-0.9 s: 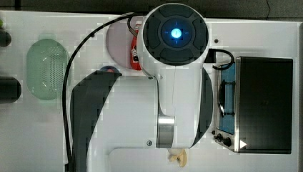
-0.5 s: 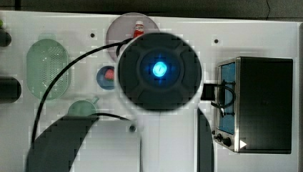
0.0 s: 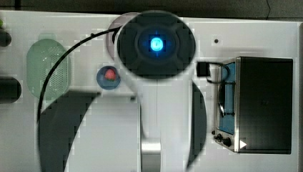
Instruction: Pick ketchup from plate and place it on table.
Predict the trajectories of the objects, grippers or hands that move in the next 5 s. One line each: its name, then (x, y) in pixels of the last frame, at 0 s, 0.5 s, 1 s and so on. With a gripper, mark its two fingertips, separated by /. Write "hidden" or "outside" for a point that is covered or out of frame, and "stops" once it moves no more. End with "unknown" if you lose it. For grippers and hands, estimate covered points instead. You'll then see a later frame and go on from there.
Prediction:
red ketchup bottle: hidden (138, 48) hidden hidden hidden hidden (139, 38) (161, 41) (175, 72) (172, 87) (165, 91)
gripper: (164, 94)/(138, 72) (160, 81)/(138, 71) (154, 69)/(133, 64) (148, 55)/(128, 54) (146, 56)/(131, 55) (145, 53)/(132, 53) (150, 54)/(135, 53) (166, 60)/(146, 54) (182, 94)/(166, 87) (171, 107)/(157, 102) (171, 104)/(153, 98)

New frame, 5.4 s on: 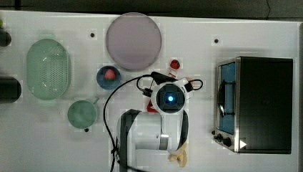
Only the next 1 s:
gripper: (172, 102)/(152, 94) (172, 99)/(151, 84) (172, 92)/(148, 72)

